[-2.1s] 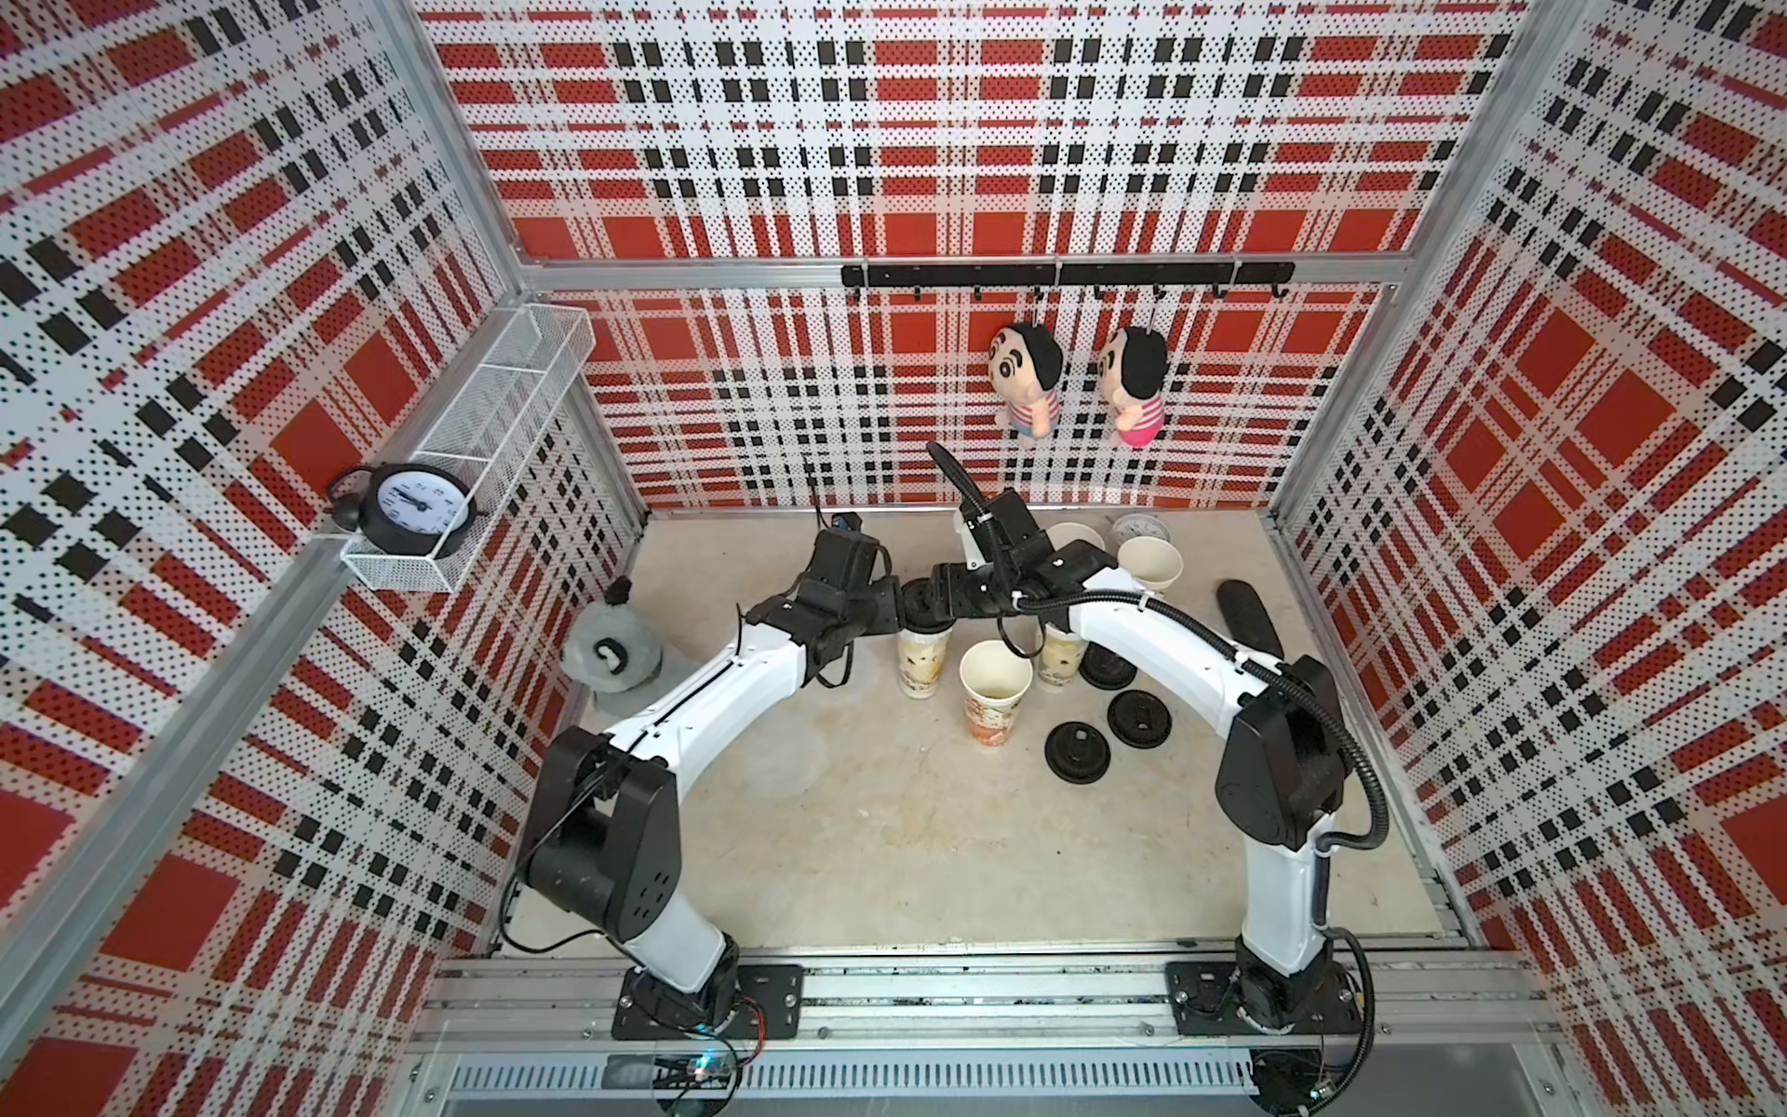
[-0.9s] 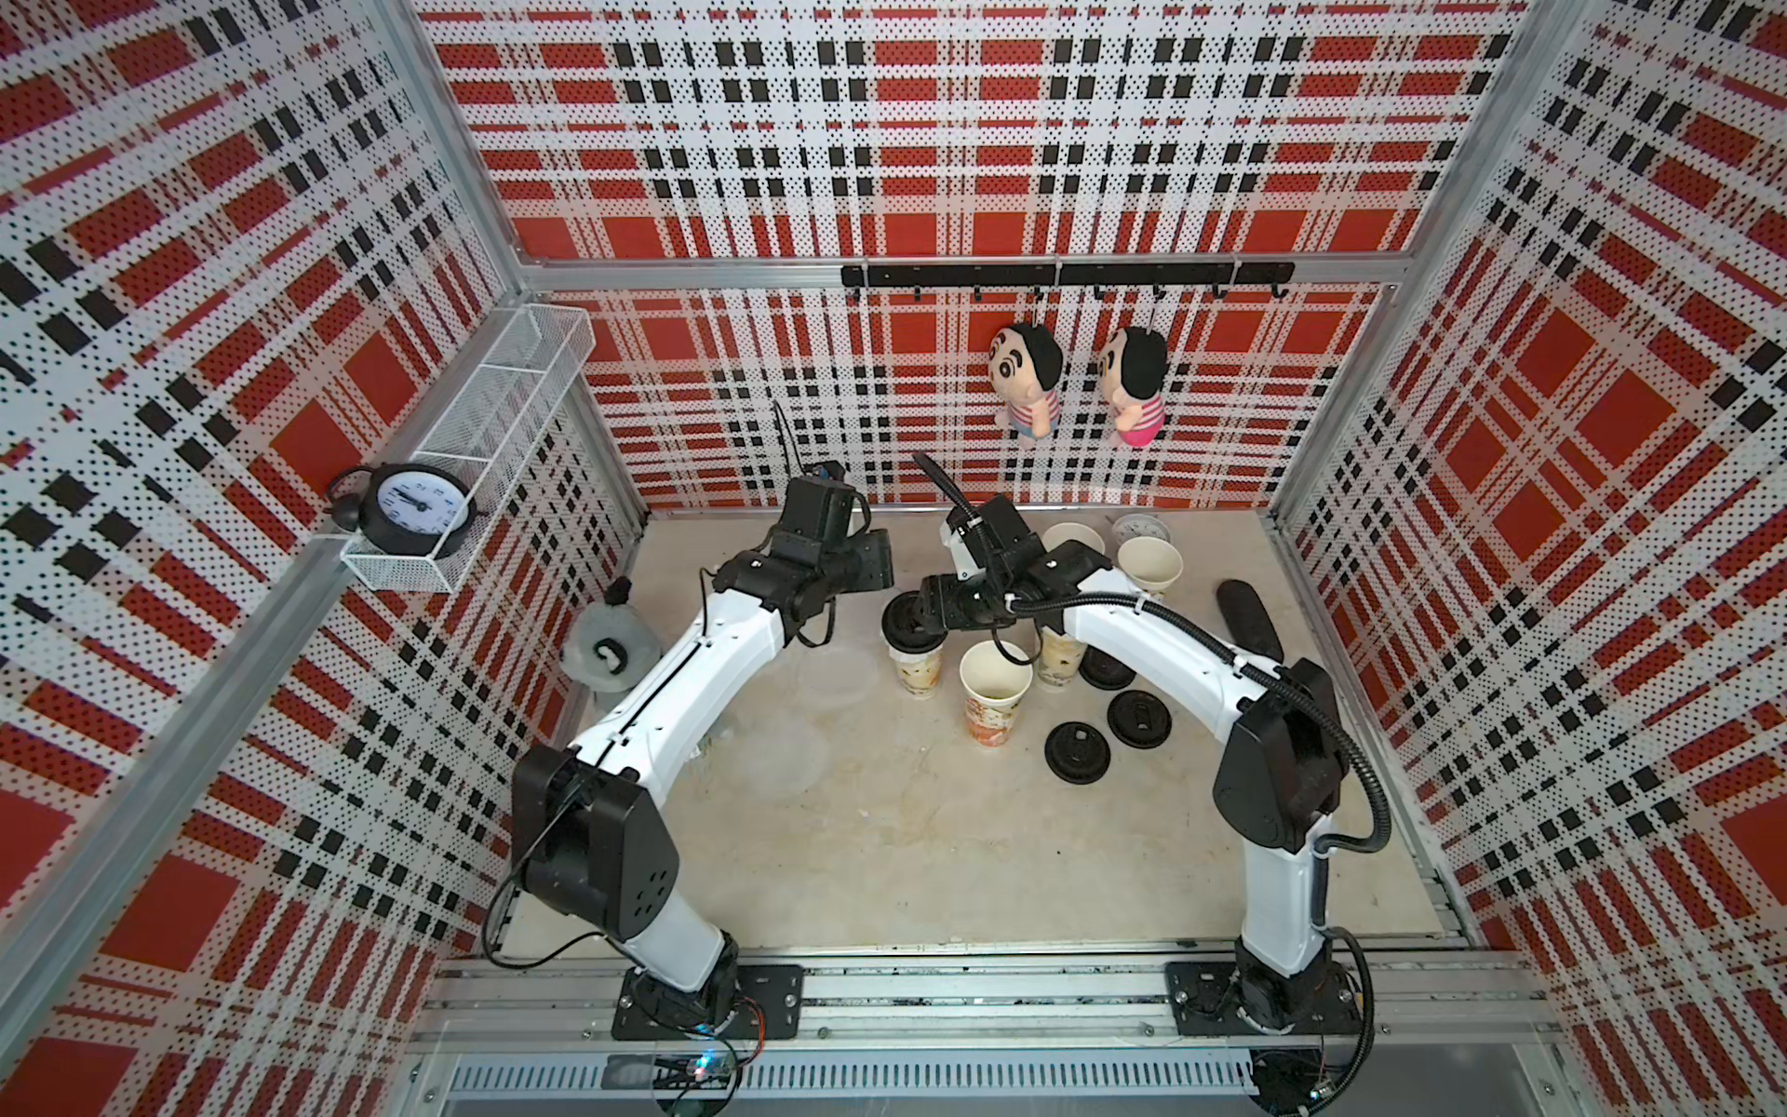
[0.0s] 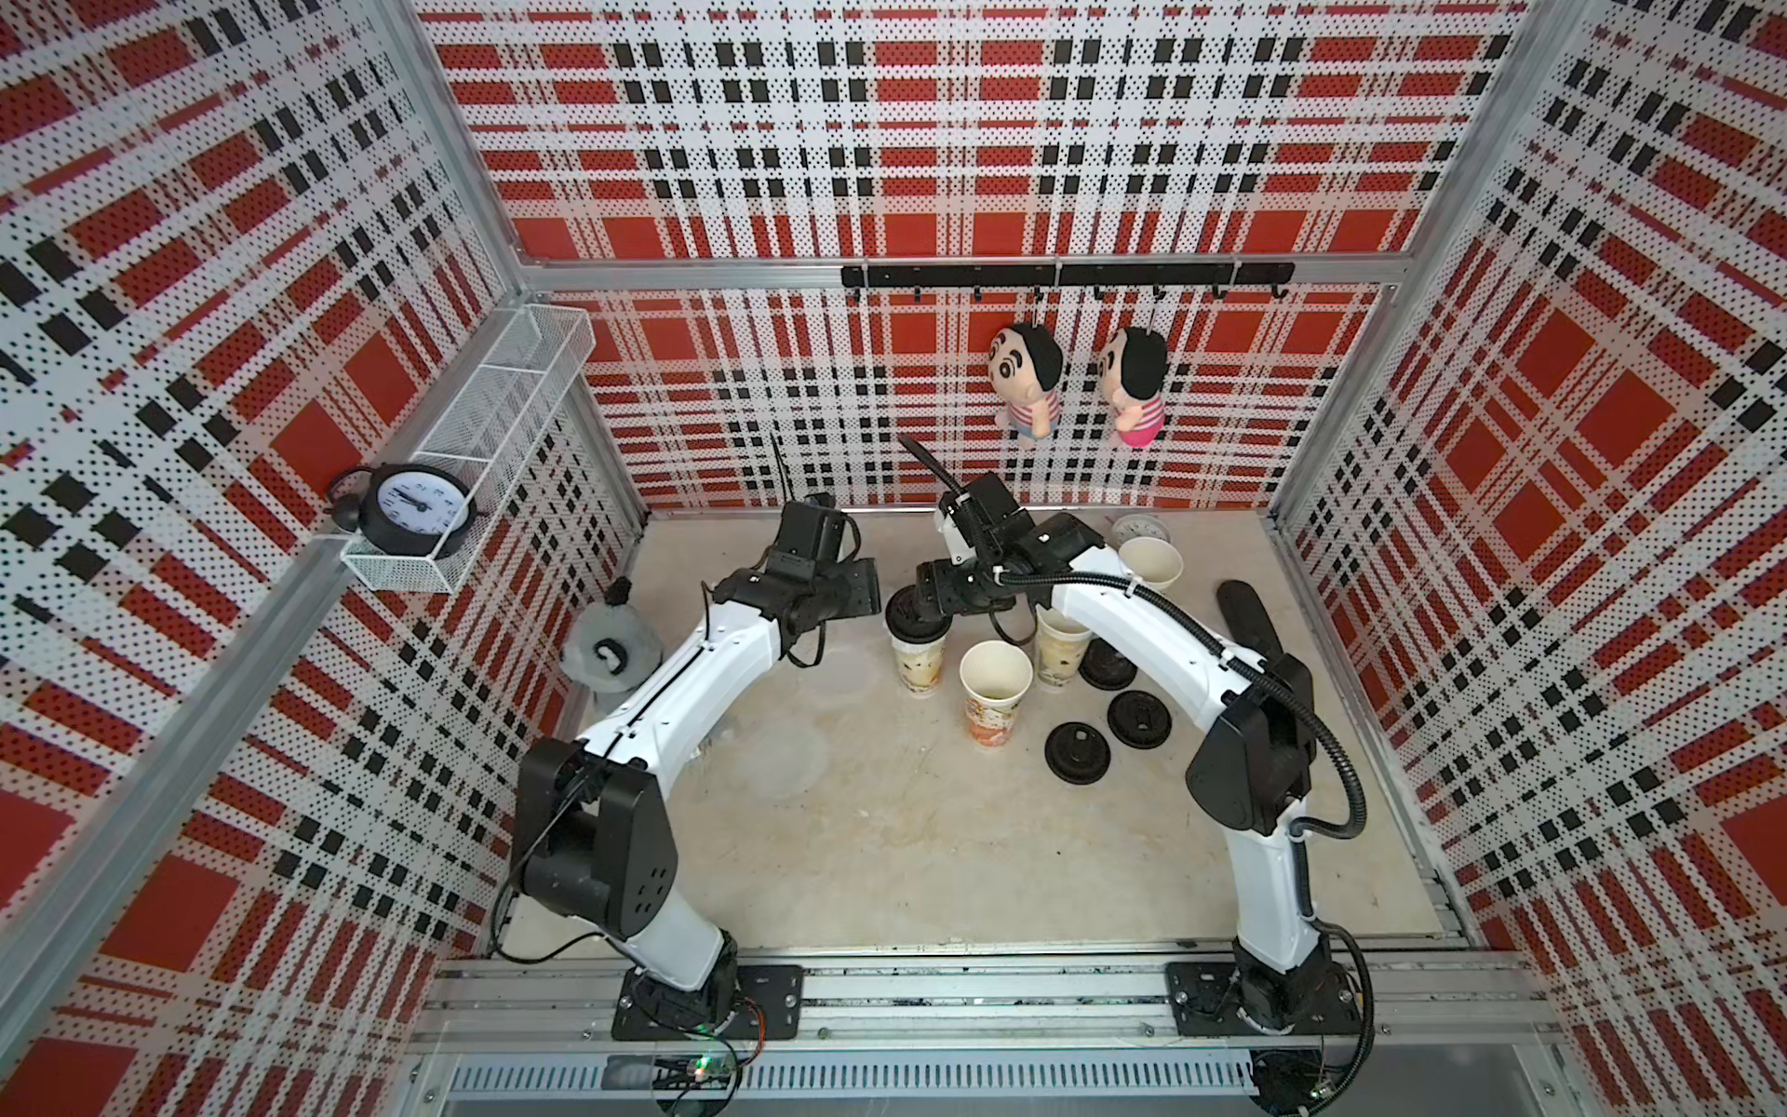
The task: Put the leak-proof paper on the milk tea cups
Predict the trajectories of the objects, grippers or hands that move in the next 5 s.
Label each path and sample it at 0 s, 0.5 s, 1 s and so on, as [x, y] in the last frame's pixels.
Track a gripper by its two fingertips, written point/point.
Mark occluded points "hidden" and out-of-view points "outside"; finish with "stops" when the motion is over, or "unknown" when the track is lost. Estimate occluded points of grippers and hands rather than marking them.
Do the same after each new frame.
translucent round leak-proof paper: [835, 673] [835, 673] [835, 673] [835, 673] [835, 673] [835, 673] [815, 611] [890, 600] [1010, 644] [1004, 668] [1001, 673]
robot's left gripper: [830, 588]/[875, 582] [777, 673]/[808, 661] [783, 694]/[810, 681] [792, 666]/[819, 656] [797, 677]/[818, 670] [801, 674]/[809, 672] [776, 606]/[782, 604] [865, 565]/[879, 566] [976, 617]/[988, 620] [973, 645]/[984, 647] [966, 651]/[977, 653]
robot's right gripper: [914, 602]/[960, 596] [936, 610]/[982, 603] [985, 631]/[1032, 625] [989, 636]/[1037, 631] [994, 641]/[1041, 637] [995, 639]/[1042, 636] [1013, 626]/[1061, 625] [1047, 614]/[1096, 616] [1077, 627]/[1127, 633] stops

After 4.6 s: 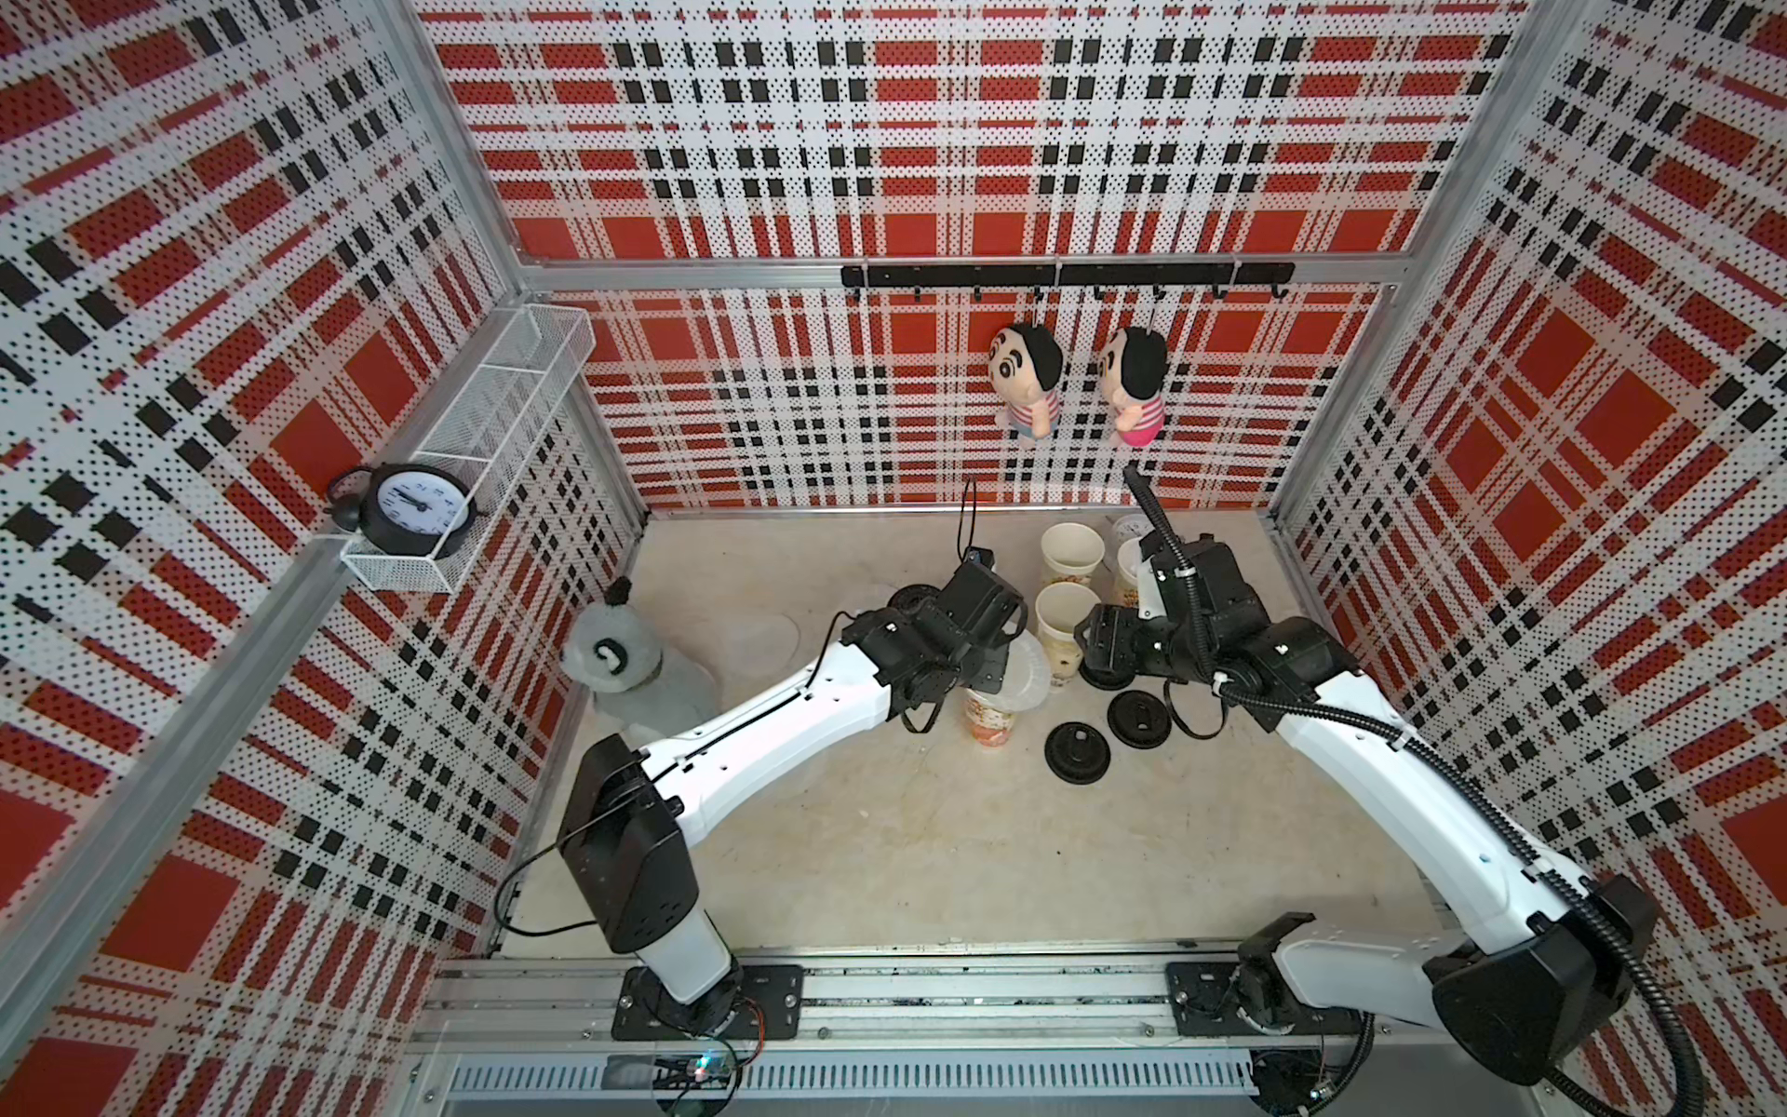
robot's left gripper: [973, 646]/[984, 648] [964, 652]/[975, 654] [955, 651]/[973, 655] [946, 648]/[977, 654] [951, 654]/[981, 660] [948, 653]/[981, 659] [949, 634]/[989, 640] [914, 593]/[968, 596] [906, 608]/[963, 612] stops
robot's right gripper: [1079, 631]/[1128, 638] [1077, 629]/[1125, 636] [1074, 631]/[1122, 638] [1073, 631]/[1122, 638] [1073, 631]/[1122, 638] [1072, 631]/[1121, 638] [1136, 632]/[1195, 651] [1166, 667]/[1225, 694] [1142, 702]/[1199, 724] [1124, 704]/[1185, 722] [1116, 707]/[1174, 723]

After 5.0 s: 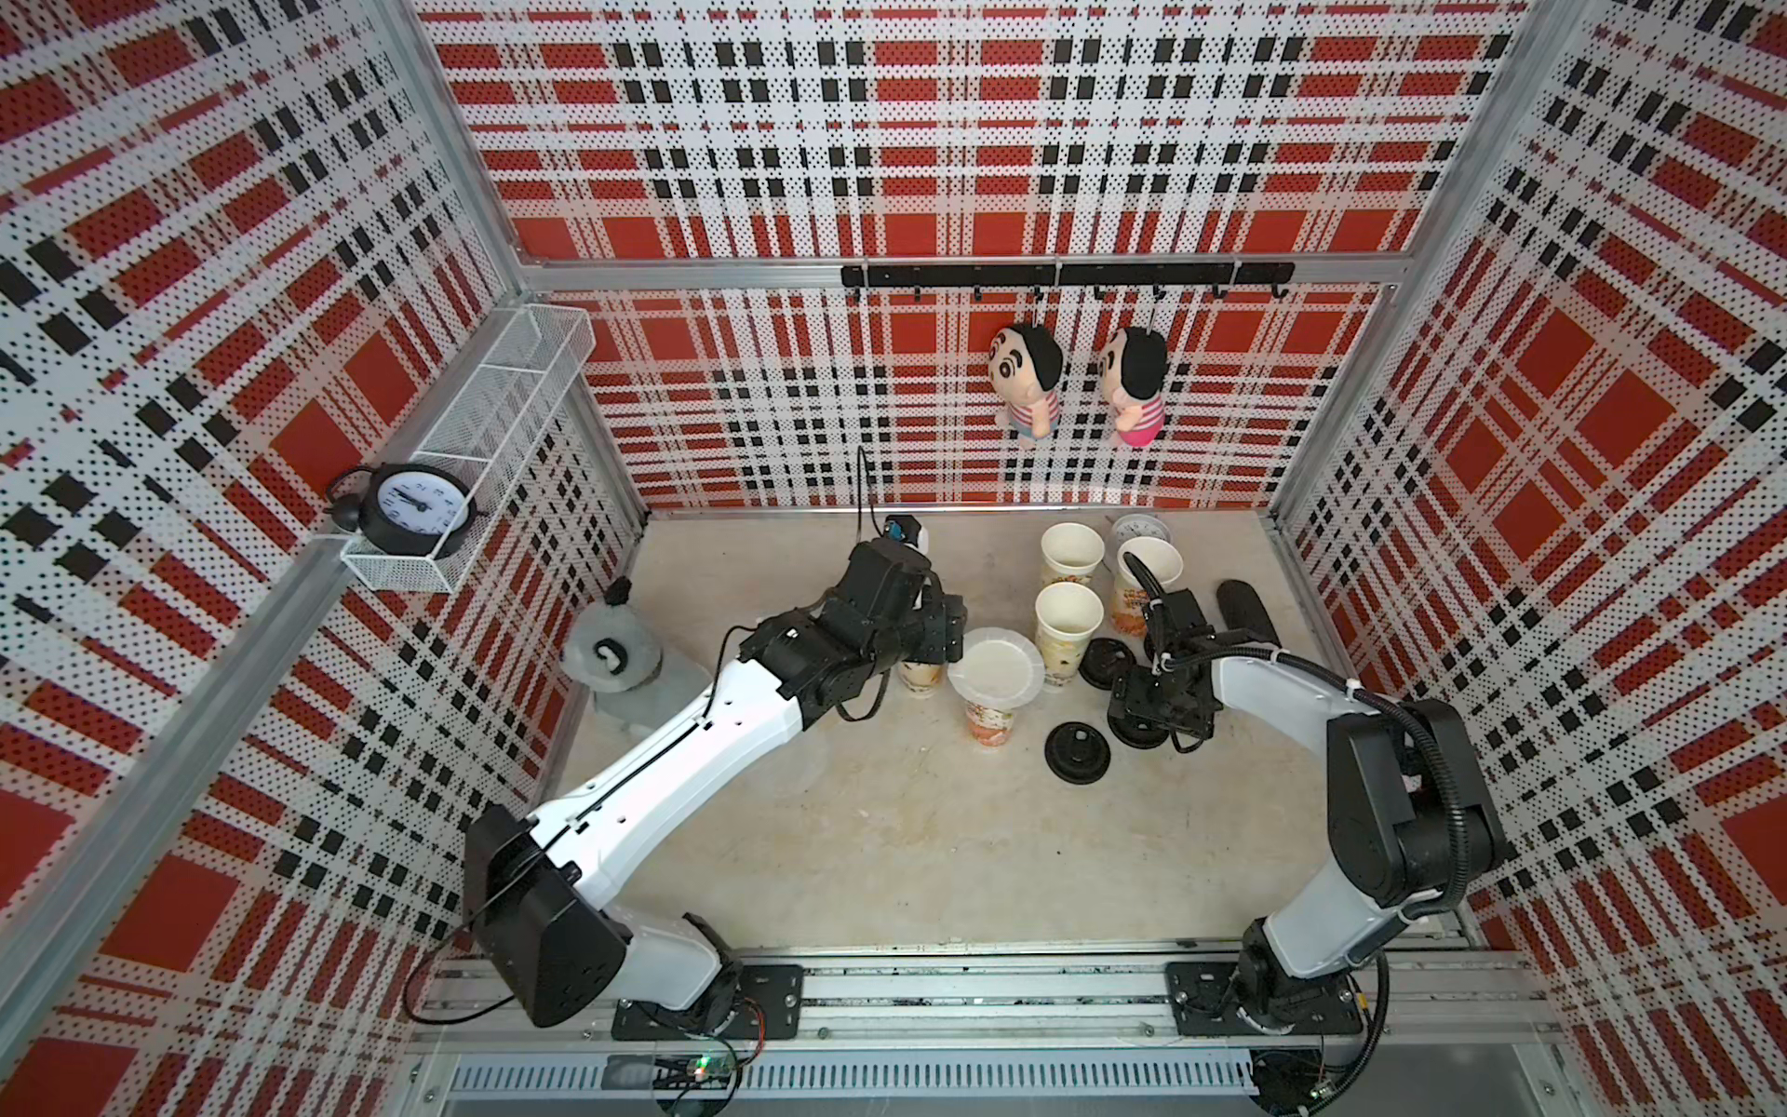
black plastic cup lid: [1139, 718] [1139, 718] [1143, 714] [1113, 701] [1059, 683] [1005, 665] stops
robot's left gripper: [907, 610]/[964, 614] [906, 613]/[963, 617] [906, 613]/[963, 617] [889, 606]/[945, 607] [876, 608]/[932, 608] stops
robot's right gripper: [1115, 707]/[1174, 723] [1116, 710]/[1170, 725] [1118, 709]/[1168, 723] [1096, 647]/[1151, 649] [1006, 664]/[1059, 644] [985, 672]/[1036, 650] [975, 675]/[1024, 653] stops

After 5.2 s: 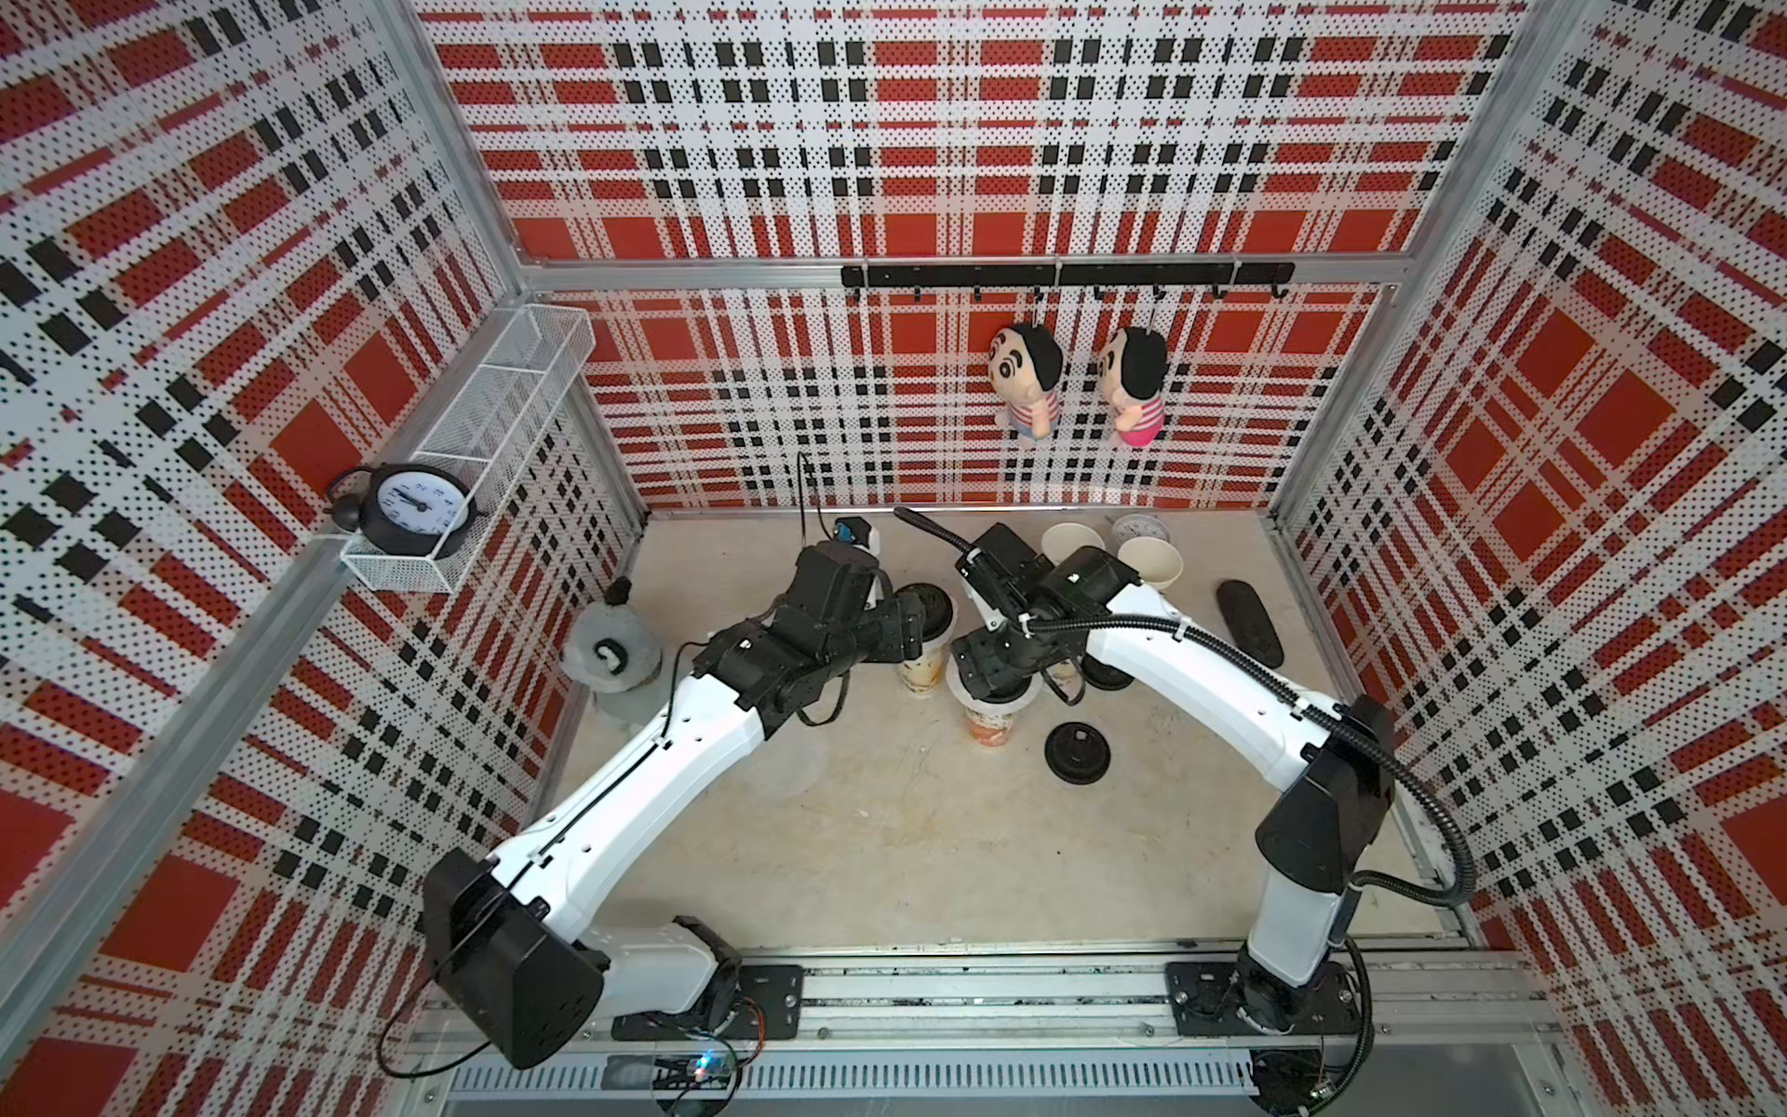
robot's left gripper: [865, 612]/[922, 611] [873, 621]/[930, 623] [911, 630]/[969, 639] [941, 643]/[996, 655] [945, 646]/[1000, 658] stops
robot's right gripper: [967, 676]/[1026, 650] [965, 670]/[1027, 645] [1048, 622]/[1116, 617] [1093, 655]/[1158, 660] [1090, 653]/[1153, 659] [1086, 663]/[1147, 669] [1077, 663]/[1135, 669] [1048, 674]/[1100, 677] [1033, 667]/[1082, 670] stops

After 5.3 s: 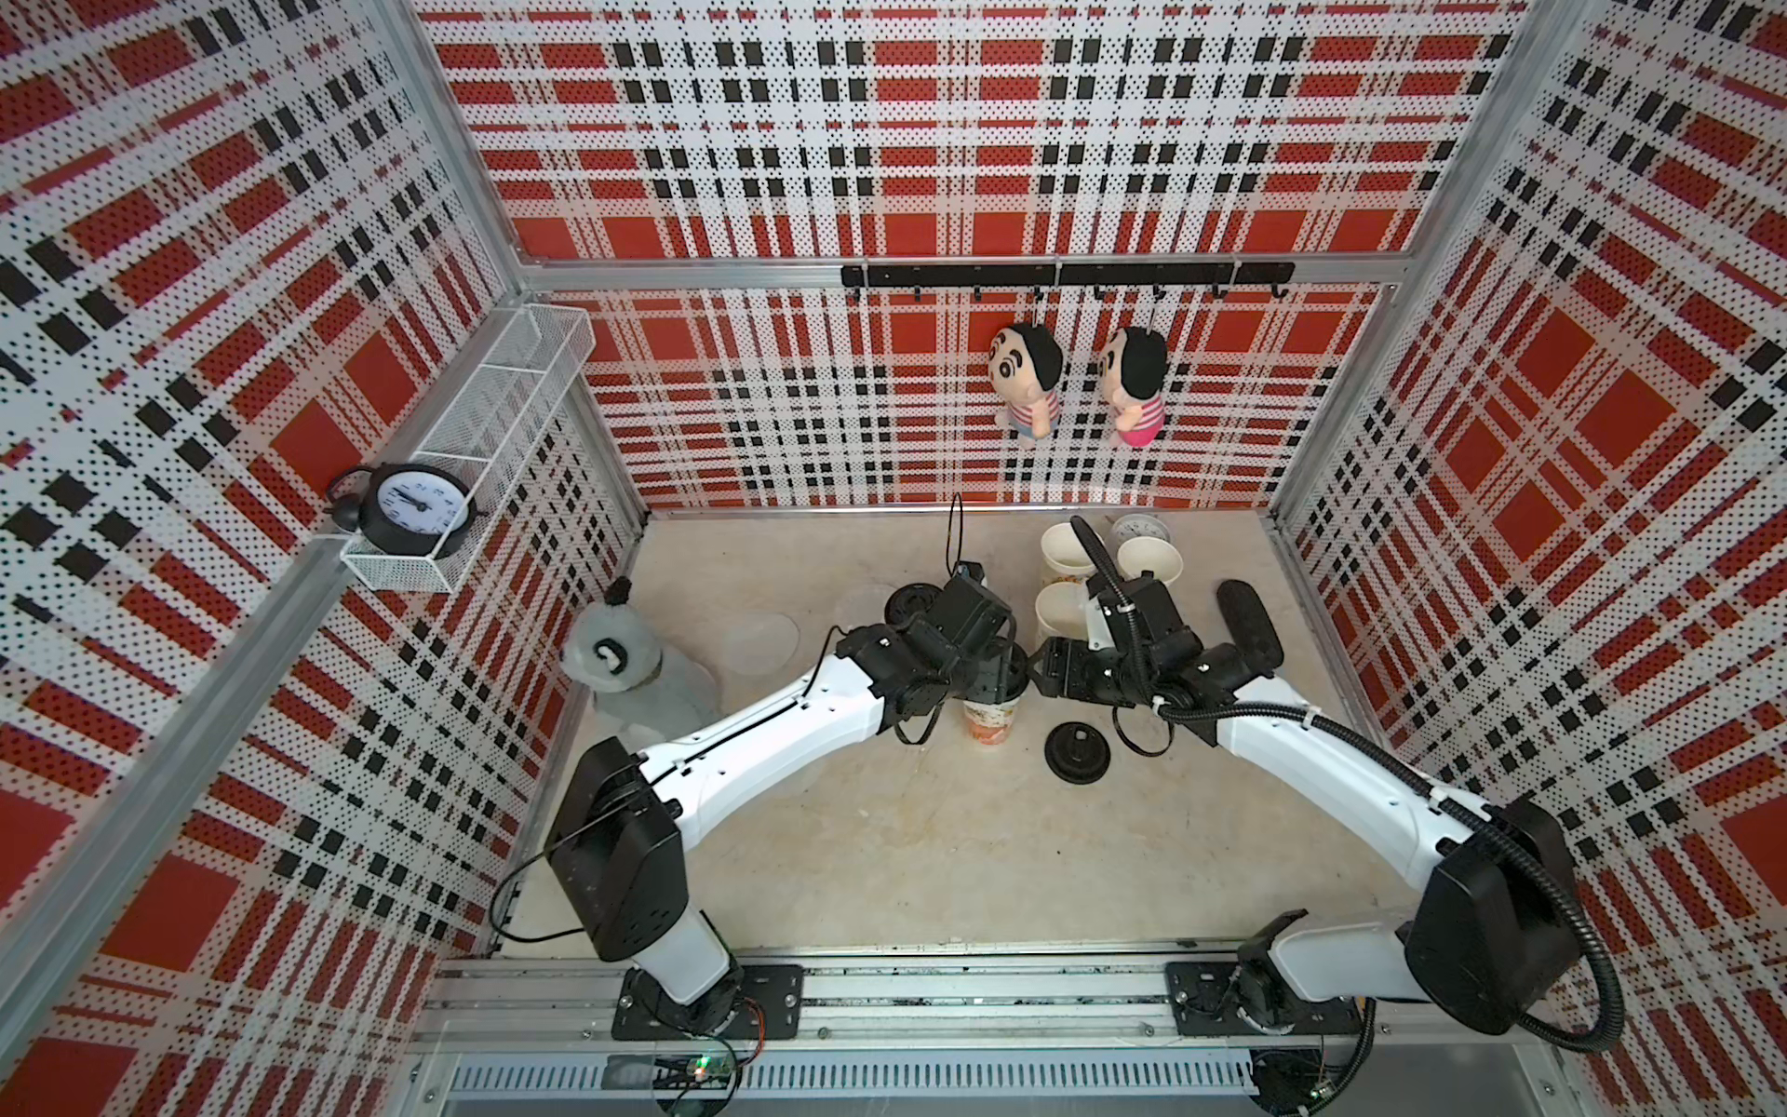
robot's left gripper: [951, 658]/[1002, 667] [951, 660]/[1003, 669] [948, 661]/[998, 669] [949, 659]/[1000, 667] [952, 655]/[1002, 663] [958, 634]/[1010, 645] [944, 660]/[971, 664] [932, 658]/[957, 659] [939, 655]/[964, 657] [942, 662]/[966, 663] [944, 672]/[965, 671]
robot's right gripper: [1028, 672]/[1074, 679] [1029, 669]/[1075, 676] [1022, 652]/[1068, 656] [1006, 656]/[1046, 658] stops

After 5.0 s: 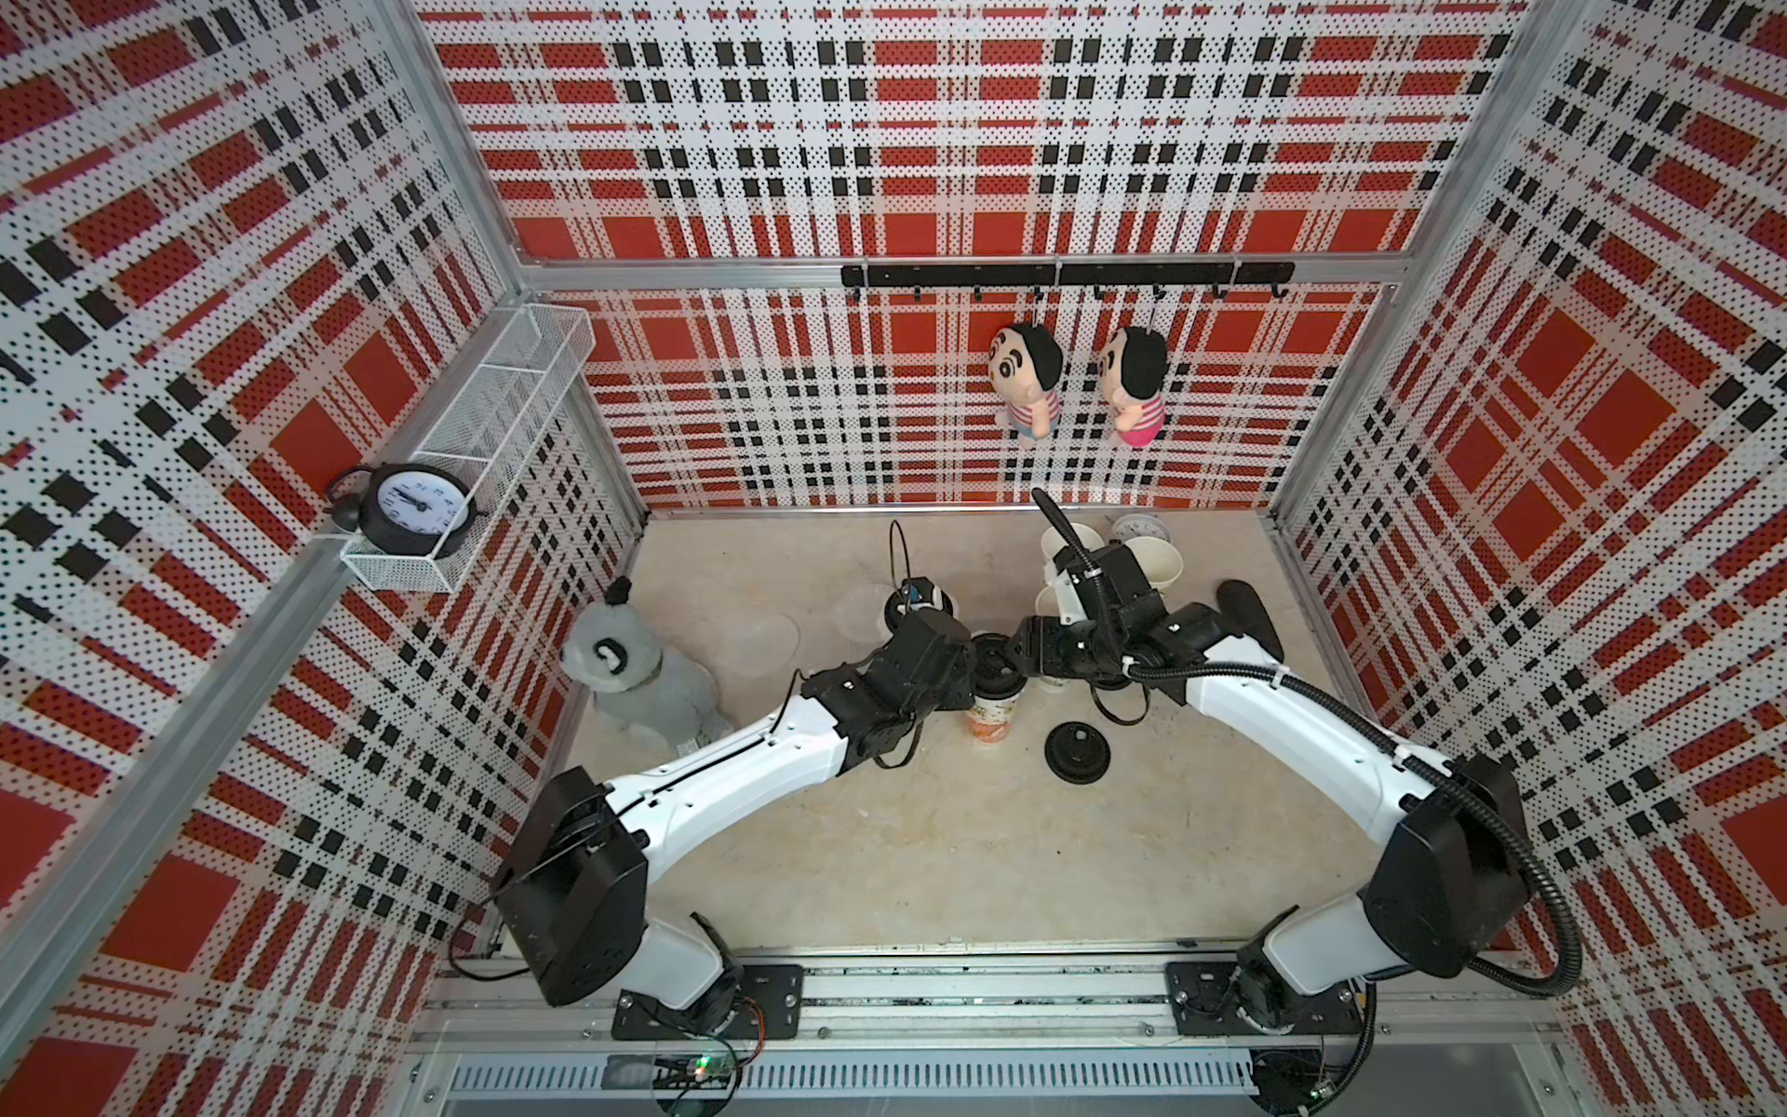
robot's left gripper: [944, 672]/[965, 671] [944, 671]/[968, 670] [949, 653]/[980, 655] [948, 651]/[981, 655] [964, 601]/[1000, 606] [894, 588]/[932, 588] [834, 613]/[871, 608] [834, 615]/[871, 611] [822, 616]/[859, 610] [791, 619]/[814, 610] [819, 592]/[840, 585]
robot's right gripper: [1007, 652]/[1047, 654] [1009, 653]/[1048, 656] [1016, 649]/[1055, 653] [1016, 649]/[1056, 653] [1007, 655]/[1045, 659] [1007, 655]/[1053, 659] [1028, 610]/[1100, 610] [1039, 623]/[1109, 620] [1038, 622]/[1107, 620] [1040, 599]/[1110, 599] [1060, 606]/[1132, 608]

